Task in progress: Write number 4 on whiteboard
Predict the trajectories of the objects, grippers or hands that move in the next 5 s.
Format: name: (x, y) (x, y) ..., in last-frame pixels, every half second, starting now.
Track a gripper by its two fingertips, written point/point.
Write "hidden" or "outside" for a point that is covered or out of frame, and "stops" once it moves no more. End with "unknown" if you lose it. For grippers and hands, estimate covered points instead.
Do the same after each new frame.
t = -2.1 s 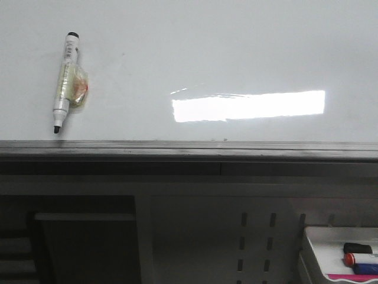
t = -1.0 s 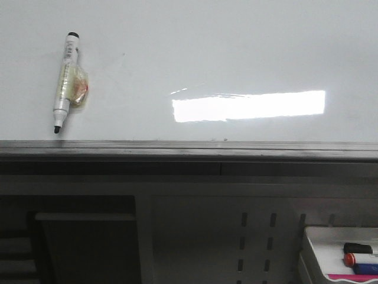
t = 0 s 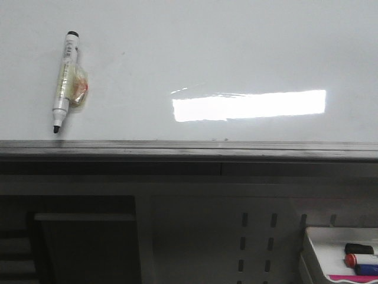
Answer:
white marker with black tip and taped magnet: (67, 83) (67, 83) (67, 83) (67, 83) (67, 83) (78, 83) (88, 83) (109, 76) (134, 68) (159, 55) (184, 35)
robot's left gripper: outside outside outside outside/(2, 62) (41, 102)/(71, 102) (67, 110)/(90, 109) (81, 116)/(88, 117) (121, 100)/(123, 109) (139, 82)/(141, 92) (138, 75)/(142, 98) (50, 7)/(70, 30)
robot's right gripper: outside outside outside outside outside outside outside (308, 37)/(337, 36) outside/(232, 2) (194, 21)/(204, 21) outside

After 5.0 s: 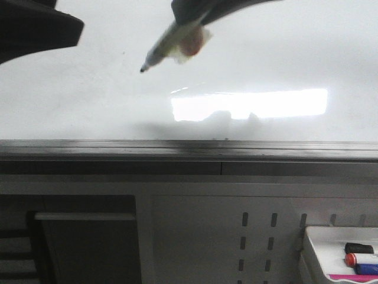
white marker with black tip and taped magnet: (184, 35) (199, 41) (215, 47) (195, 50) (163, 63) (144, 78) (135, 82) (111, 73) (76, 59) (63, 59) (66, 68)
robot's left gripper: (50, 7)/(70, 30) outside/(41, 19) (17, 1)/(41, 21) (17, 1)/(41, 21) (23, 7)/(45, 30) (107, 109)/(119, 136) (116, 101)/(128, 122) (120, 111)/(124, 119) (80, 96)/(87, 96) (64, 110)/(71, 109) (65, 109)/(79, 106)
robot's right gripper: outside outside (225, 21)/(233, 21) outside (198, 53)/(207, 52) (167, 31)/(177, 31) (161, 34)/(172, 35) (157, 30)/(171, 31) outside stops

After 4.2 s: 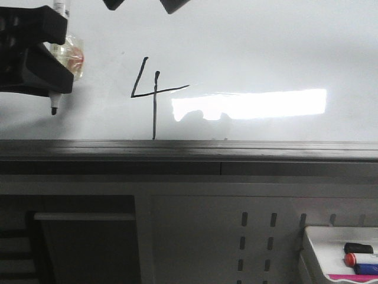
white marker with black tip and taped magnet: (62, 53) (64, 63) (67, 72) (69, 81) stops
robot's left gripper: (60, 88)/(68, 86) (66, 116)/(74, 115) (65, 102)/(82, 98) (33, 64)/(45, 62) outside outside outside outside outside stops

